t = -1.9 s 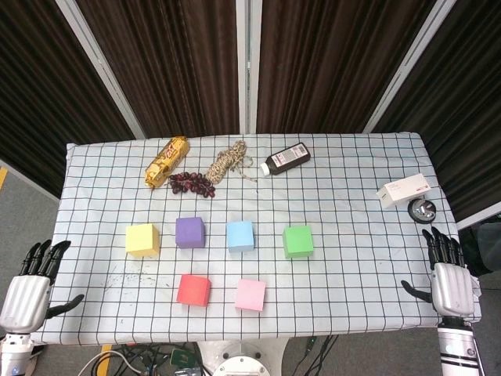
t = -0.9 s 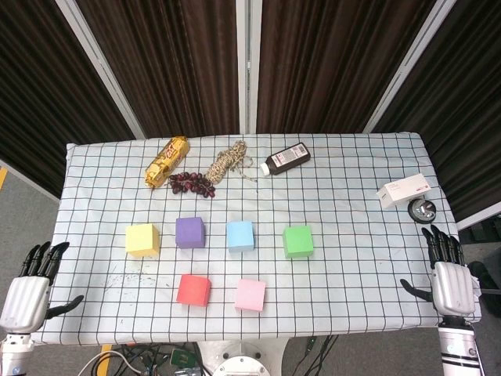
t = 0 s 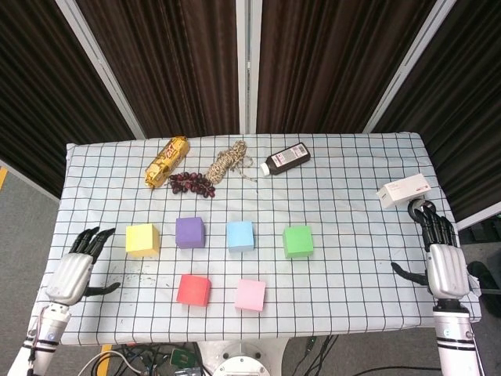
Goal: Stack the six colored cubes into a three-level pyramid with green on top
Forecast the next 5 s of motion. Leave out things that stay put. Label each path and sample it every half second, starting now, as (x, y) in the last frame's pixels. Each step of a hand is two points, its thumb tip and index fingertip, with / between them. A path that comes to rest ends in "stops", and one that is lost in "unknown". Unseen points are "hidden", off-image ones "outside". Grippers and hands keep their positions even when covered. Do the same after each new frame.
yellow cube: (142, 240) (142, 240) (142, 240) (144, 241) (152, 238) (160, 235) (166, 234) (169, 235) (173, 234) stops
purple cube: (190, 233) (190, 233) (190, 233) (190, 233) (190, 233) (190, 233) (193, 233) (195, 233) (199, 233) (203, 232) (204, 232)
left robot hand: (120, 284)/(115, 229) (132, 261)/(128, 210) (139, 257)/(134, 207) (147, 256)/(142, 207) (155, 251)/(150, 202) (165, 248)/(161, 199) (170, 247)/(168, 198) (172, 247)/(170, 198) (177, 247)/(176, 198) (180, 246)/(180, 198) (181, 246)/(181, 197)
right robot hand: (391, 263)/(415, 210) (391, 255)/(416, 201) (395, 254)/(422, 199) (398, 253)/(425, 198) stops

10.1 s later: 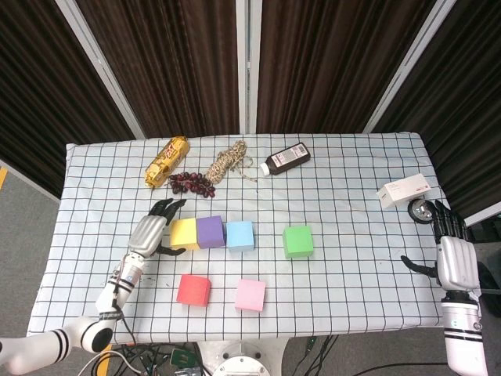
light blue cube: (240, 237) (240, 237) (240, 237) (240, 237) (241, 235) (244, 231) (240, 227) (236, 227) stops
left robot hand: (186, 250)/(186, 200) (128, 250)/(115, 196) (72, 255)/(45, 205) (56, 267)/(23, 218) (56, 270)/(22, 222) (61, 271)/(27, 223) (62, 271)/(30, 223) (64, 272)/(32, 223) stops
right robot hand: (401, 256)/(426, 201) (360, 244)/(369, 186) (289, 247)/(278, 193) (257, 253)/(239, 205) (246, 250)/(228, 204) (246, 244)/(227, 199) (242, 240)/(222, 197) (239, 239)/(219, 197) stops

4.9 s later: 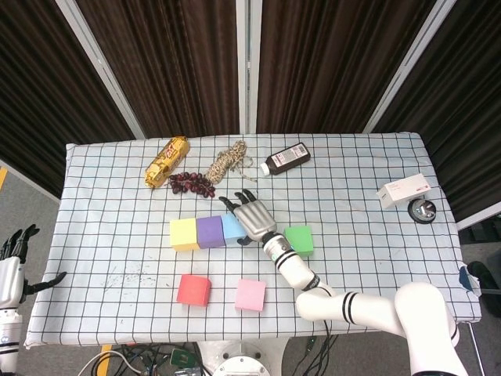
right robot hand: (237, 241)/(219, 197) (237, 241)/(219, 198) (237, 242)/(219, 199) (235, 241)/(217, 198) (235, 242)/(217, 199) (235, 242)/(216, 199) (236, 246)/(217, 201) (247, 240)/(228, 195) (252, 230)/(238, 184) (247, 228)/(234, 183) (253, 224)/(237, 176)

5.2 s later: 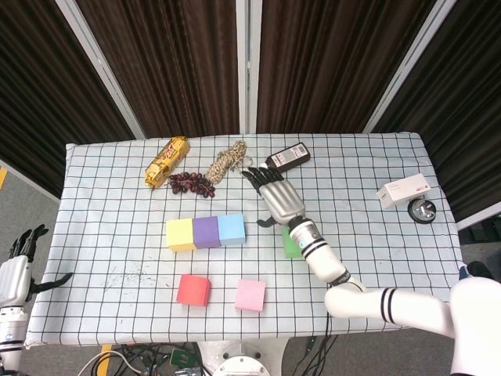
pink cube: (250, 295) (250, 295) (250, 295) (250, 295) (249, 295) (253, 286) (254, 268) (239, 236) (229, 222) (219, 220) (213, 224)
left robot hand: (72, 273)/(44, 225) (79, 274)/(52, 225) (85, 275)/(61, 226) (84, 277)/(61, 227) (81, 277)/(56, 228) (81, 276)/(57, 227) (82, 276)/(59, 227) (82, 276)/(58, 227) (81, 277)/(56, 227) stops
right robot hand: (258, 222)/(241, 172) (264, 261)/(246, 209) (272, 306)/(251, 255) (265, 315)/(246, 265) (255, 315)/(237, 264) (258, 305)/(241, 254) (260, 287)/(242, 234) (248, 255)/(220, 203) (238, 238)/(210, 189) (229, 234)/(199, 190) (224, 238)/(191, 194)

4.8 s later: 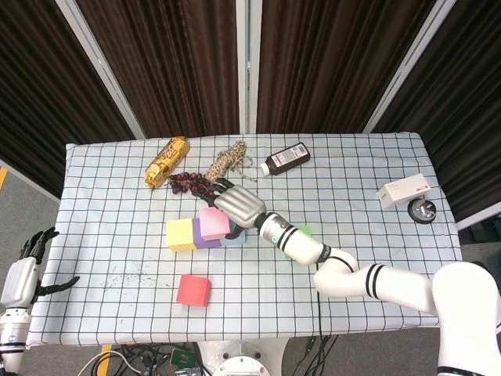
left robot hand: (79, 277)/(55, 228) (78, 277)/(53, 227) (78, 277)/(52, 228) (77, 277)/(51, 228) (76, 277)/(51, 228) (75, 277)/(49, 227) (75, 277)/(49, 227) (79, 277)/(53, 226) (89, 287)/(68, 234) (80, 288)/(57, 236) (78, 289)/(56, 237)
right robot hand: (225, 237)/(193, 193) (222, 239)/(189, 196) (222, 238)/(190, 195) (223, 237)/(192, 193) (224, 236)/(193, 193) (225, 235)/(193, 192) (217, 240)/(186, 192) (232, 230)/(204, 175) (247, 244)/(219, 188) (244, 293)/(207, 242) (236, 313)/(200, 265)

